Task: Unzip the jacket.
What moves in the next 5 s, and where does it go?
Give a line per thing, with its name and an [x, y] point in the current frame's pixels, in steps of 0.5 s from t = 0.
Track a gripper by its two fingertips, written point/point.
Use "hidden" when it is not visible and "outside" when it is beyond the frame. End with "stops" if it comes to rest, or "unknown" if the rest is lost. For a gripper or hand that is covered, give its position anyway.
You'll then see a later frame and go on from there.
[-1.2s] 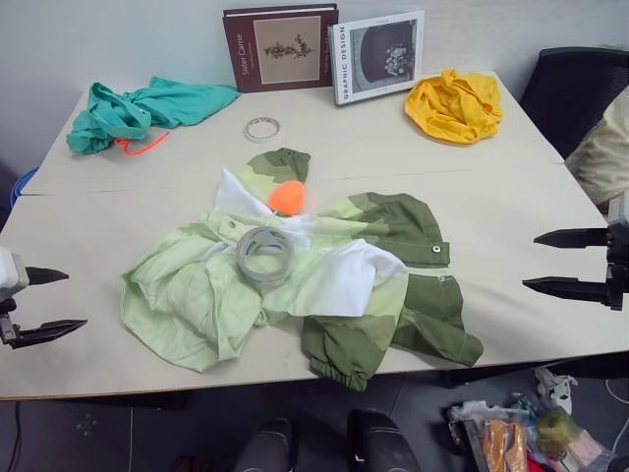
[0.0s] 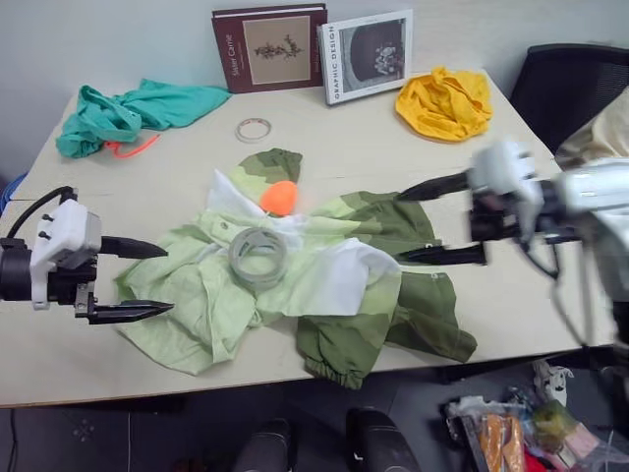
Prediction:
large clear tape roll: [258, 258] [258, 258] [272, 236] [469, 250] [568, 264] [584, 272] [588, 275] [586, 275] [581, 273] [562, 263] [553, 251]
green and white jacket: [297, 275] [297, 275] [301, 275] [294, 275] [297, 275] [307, 274] [309, 279] [305, 288] [302, 297] [293, 305] [278, 307]
orange plush zipper pull: [279, 198] [279, 198] [284, 197] [276, 198] [278, 198] [290, 198] [294, 204] [293, 215] [290, 224] [279, 224] [260, 225]
left gripper: [168, 254]/[175, 306] [186, 254]/[191, 303] [224, 224]/[233, 273] [274, 228]/[277, 278] [279, 240]/[277, 289] [283, 263]/[279, 311] [268, 291]/[263, 329] [241, 323]/[237, 345] [220, 326]/[216, 343] [222, 236]/[220, 282] [232, 227]/[236, 265]
right gripper: [395, 198]/[394, 257] [261, 254]/[267, 283] [272, 247]/[269, 267] [454, 257]/[454, 267] [538, 254]/[539, 257] [471, 296]/[477, 319] [451, 322]/[458, 347] [463, 336]/[467, 351] [455, 317]/[456, 333] [369, 194]/[366, 246] [282, 203]/[287, 240]

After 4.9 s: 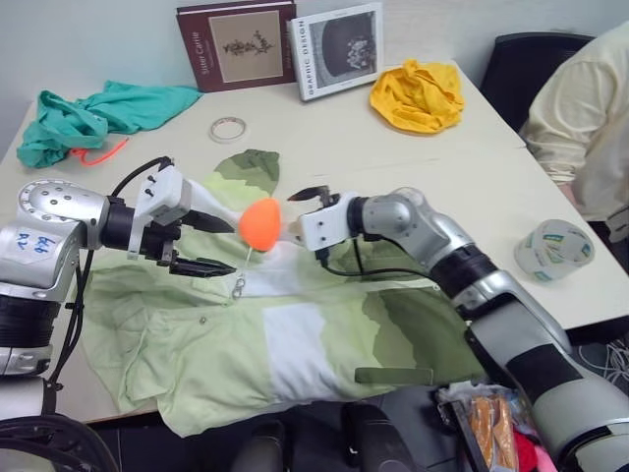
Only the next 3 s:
large clear tape roll: [553, 251] [553, 251] [558, 254] [576, 265] [572, 262] [559, 258] [584, 267]
green and white jacket: [278, 307] [278, 307] [282, 306] [299, 302] [297, 305] [292, 310] [303, 300]
orange plush zipper pull: [260, 224] [258, 226] [290, 227] [343, 251] [443, 238] [529, 202] [482, 268]
left gripper: [235, 231]/[237, 270] [219, 209]/[233, 246] [240, 253]/[238, 291] [247, 281]/[245, 309] [242, 292]/[239, 321] [234, 292]/[234, 318] [203, 249]/[200, 292]
right gripper: [287, 199]/[292, 241] [262, 218]/[269, 237] [300, 224]/[303, 232] [357, 249]/[358, 260] [457, 242]/[458, 250] [544, 211]/[545, 217] [529, 231]/[517, 263]

